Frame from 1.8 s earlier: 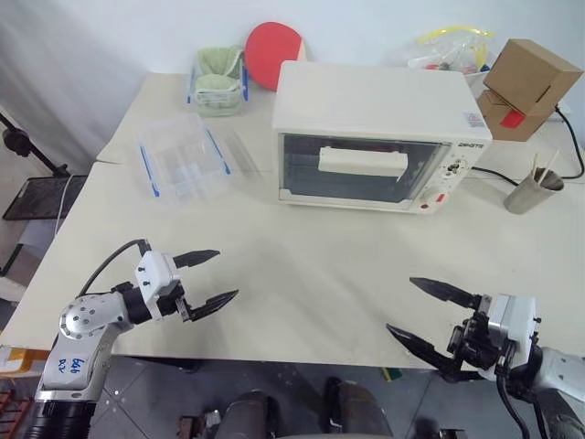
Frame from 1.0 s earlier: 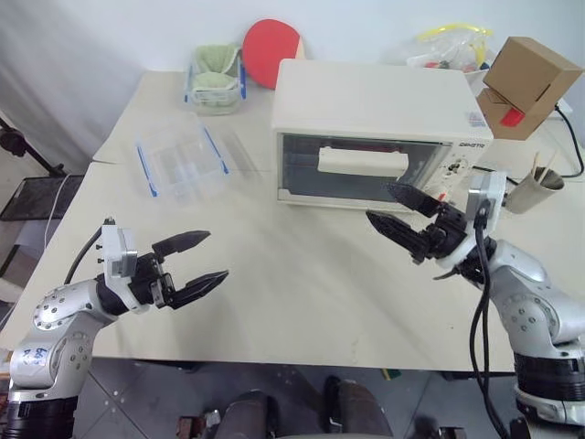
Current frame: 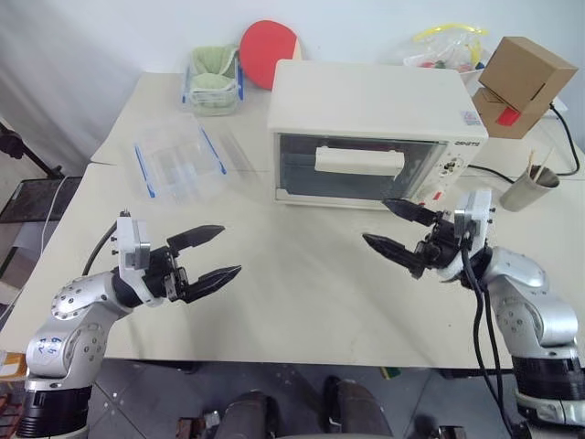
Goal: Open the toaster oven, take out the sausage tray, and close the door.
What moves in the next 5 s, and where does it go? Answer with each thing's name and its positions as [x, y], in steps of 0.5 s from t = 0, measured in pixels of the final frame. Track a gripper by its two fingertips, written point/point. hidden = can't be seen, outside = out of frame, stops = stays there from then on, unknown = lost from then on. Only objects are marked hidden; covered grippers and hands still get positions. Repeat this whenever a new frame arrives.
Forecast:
glass oven door with white handle: [359, 172] [357, 182] [354, 192] [355, 195] [363, 206] [364, 218] [355, 234] [351, 242] [351, 242] [348, 242] [344, 241]
left gripper: [225, 228]/[242, 267] [234, 204]/[251, 235] [244, 181]/[260, 202] [273, 162]/[279, 171] [293, 175]/[295, 180] [297, 195]/[298, 199] [304, 225]/[304, 228] [304, 244]/[310, 257] [276, 240]/[295, 268] [266, 223]/[291, 257] [278, 200]/[301, 235]
right gripper: [381, 201]/[362, 235] [376, 203]/[358, 241] [370, 205]/[354, 248] [371, 208]/[351, 254] [378, 219]/[355, 264] [400, 234]/[373, 277] [451, 268]/[418, 308] [457, 244]/[421, 286] [386, 181]/[358, 225] [342, 157]/[325, 191] [334, 152]/[324, 173]

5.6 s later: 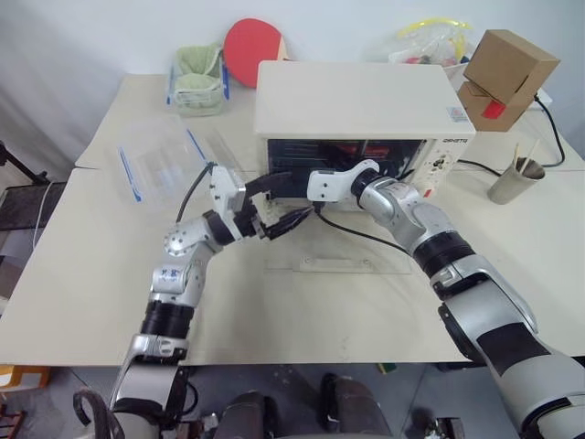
metal baking tray: [342, 141] [337, 152] [341, 172] [342, 192] [335, 200] [328, 208] [325, 210] [327, 202] [311, 209] [279, 220] [241, 232]
red sausage: [362, 150] [361, 162] [371, 189] [375, 209] [371, 215] [367, 221] [363, 222] [365, 216] [338, 224] [304, 232] [270, 237]
red sausage: hidden [323, 138] [327, 157] [325, 176] [318, 184] [311, 191] [308, 192] [312, 186] [288, 211] [255, 227] [221, 242]
red sausage: hidden hidden [316, 159] [310, 169] [303, 177] [295, 185] [291, 185] [292, 180] [273, 198] [240, 213] [204, 231]
left gripper: [292, 174]/[314, 209] [288, 155]/[309, 187] [279, 152]/[298, 182] [273, 162]/[289, 187] [276, 191]/[282, 205] [278, 219]/[275, 224] [282, 227]/[280, 231] [283, 226]/[281, 229] [272, 232]/[271, 236] [242, 244]/[240, 248] [211, 260]/[209, 264]
right gripper: [324, 147]/[324, 153] [318, 160]/[318, 164] [322, 186]/[323, 191] [323, 209]/[323, 214] [318, 218]/[318, 222] [313, 226]/[314, 230] [310, 228]/[311, 233] [308, 226]/[308, 241] [305, 216]/[302, 253] [334, 226]/[324, 275] [376, 235]/[364, 280]

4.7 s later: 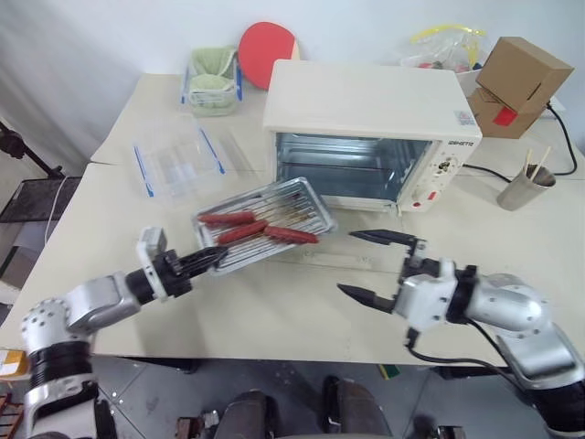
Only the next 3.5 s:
glass oven door with white handle: [342, 240] [342, 233] [343, 224] [349, 198] [356, 183] [361, 171] [367, 172] [374, 173]
metal baking tray: [264, 225] [230, 233] [203, 235] [185, 240] [246, 254] [302, 262] [323, 268] [345, 274]
red sausage: [291, 235] [260, 234] [237, 227] [221, 225] [275, 259] [323, 282] [343, 286] [363, 291]
red sausage: [241, 232] [214, 244] [197, 248] [186, 255] [233, 269] [277, 274] [304, 275] [330, 276]
red sausage: [227, 219] [195, 236] [173, 246] [158, 257] [213, 265] [264, 266] [292, 266] [319, 265]
left gripper: [229, 249]/[227, 252] [205, 262]/[204, 266] [189, 267]/[191, 271] [181, 273]/[184, 277] [220, 283]/[220, 287] [258, 284]/[256, 287] [282, 278]/[280, 281] [306, 272]/[304, 276]
right gripper: [348, 233]/[336, 285] [383, 234]/[373, 272] [400, 233]/[395, 252] [421, 215]/[421, 219] [431, 241]/[424, 268] [443, 264]/[431, 311] [458, 283]/[440, 330] [473, 301]/[450, 349]

